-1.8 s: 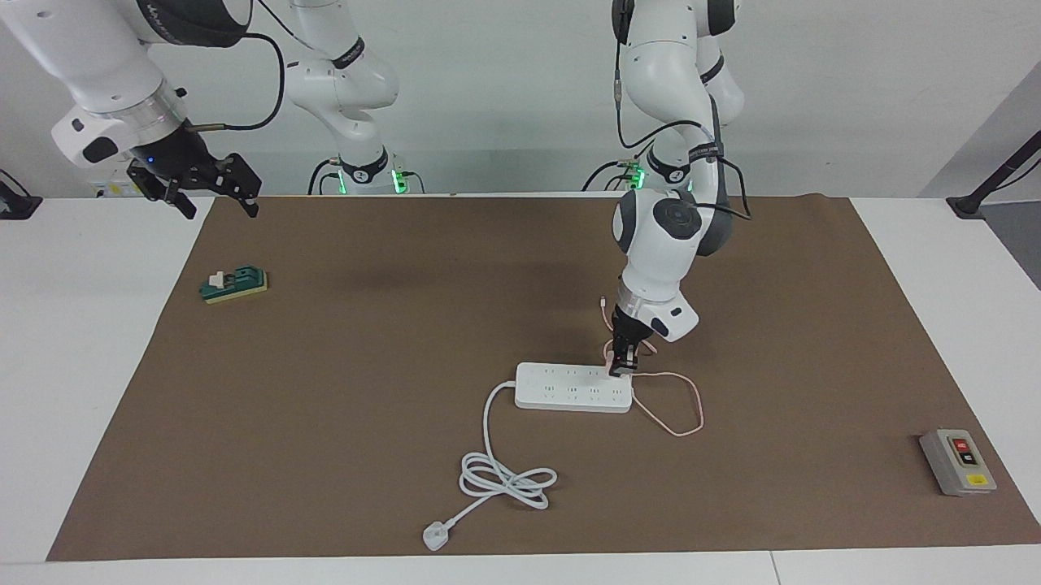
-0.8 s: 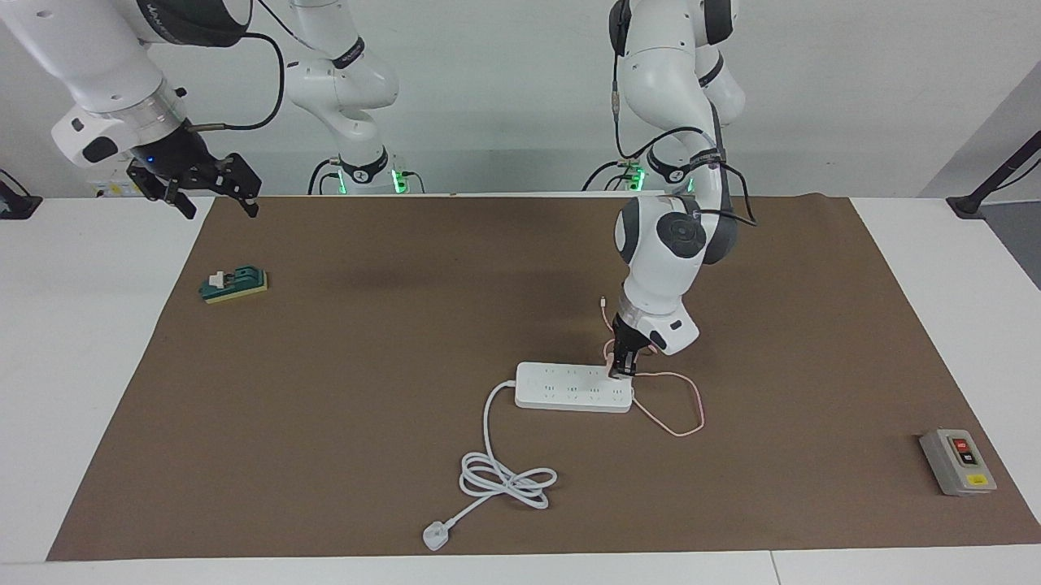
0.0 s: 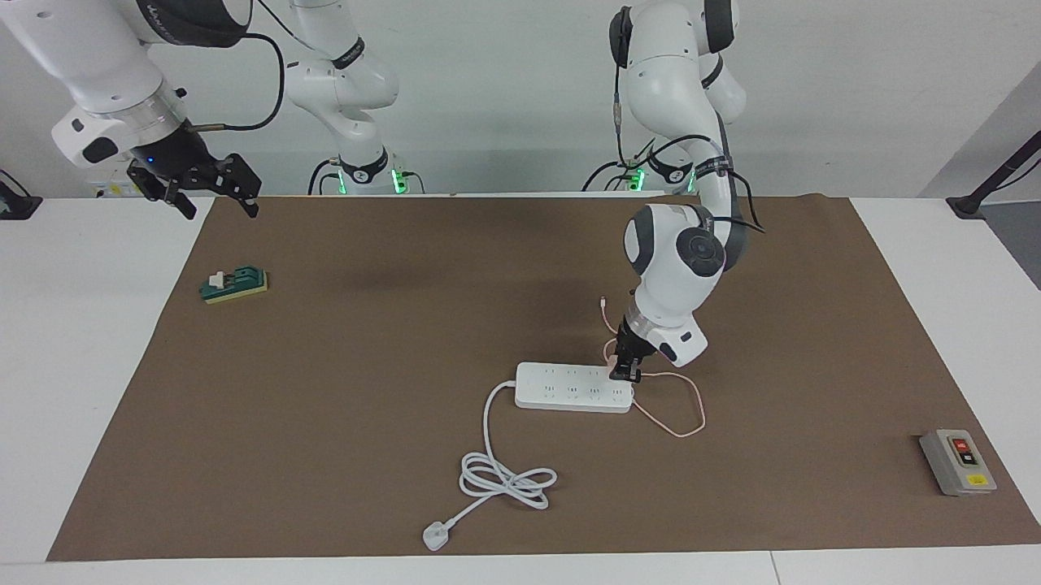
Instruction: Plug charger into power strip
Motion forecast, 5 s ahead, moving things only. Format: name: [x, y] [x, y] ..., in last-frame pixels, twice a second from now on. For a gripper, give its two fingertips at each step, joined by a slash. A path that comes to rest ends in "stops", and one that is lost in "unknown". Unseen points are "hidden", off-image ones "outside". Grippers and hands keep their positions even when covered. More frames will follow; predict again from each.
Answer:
robot's left gripper: [614, 377]/[615, 364] [614, 377]/[614, 364] [614, 377]/[614, 364] [614, 377]/[614, 364] [612, 379]/[613, 365] [612, 379]/[613, 365] [612, 379]/[613, 365] [613, 383]/[613, 363] [625, 380]/[626, 338] [659, 366]/[659, 321] [727, 324]/[735, 282]

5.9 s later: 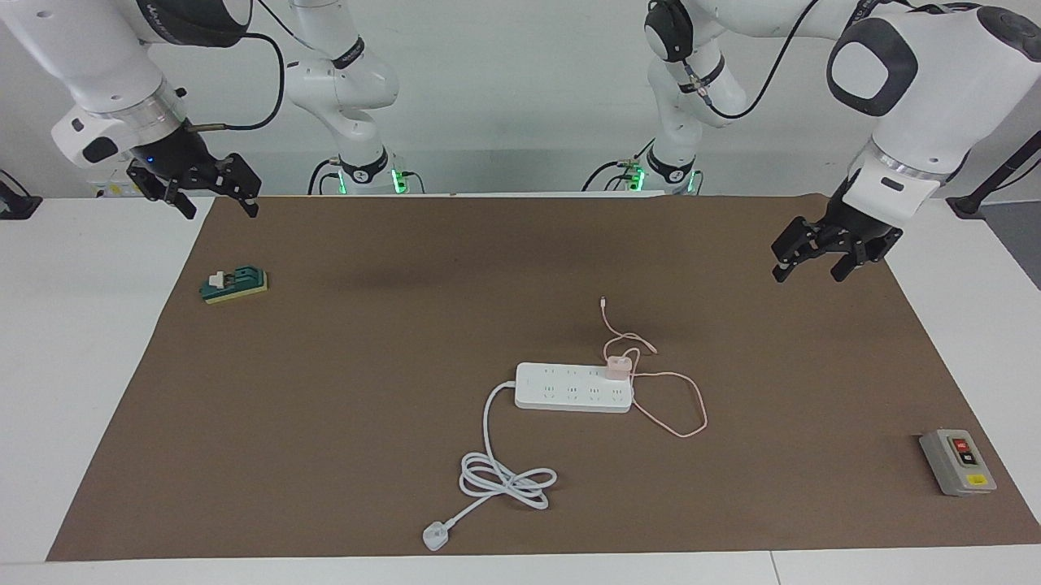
robot's left gripper: [782, 276]/[836, 276] [849, 250]/[902, 245] [882, 239]/[932, 231] [902, 227]/[949, 211] [867, 229]/[918, 216] [830, 226]/[882, 219] [803, 246]/[854, 238] [796, 272]/[846, 264] [799, 267]/[849, 259] [804, 257]/[855, 250] [801, 253]/[852, 247]

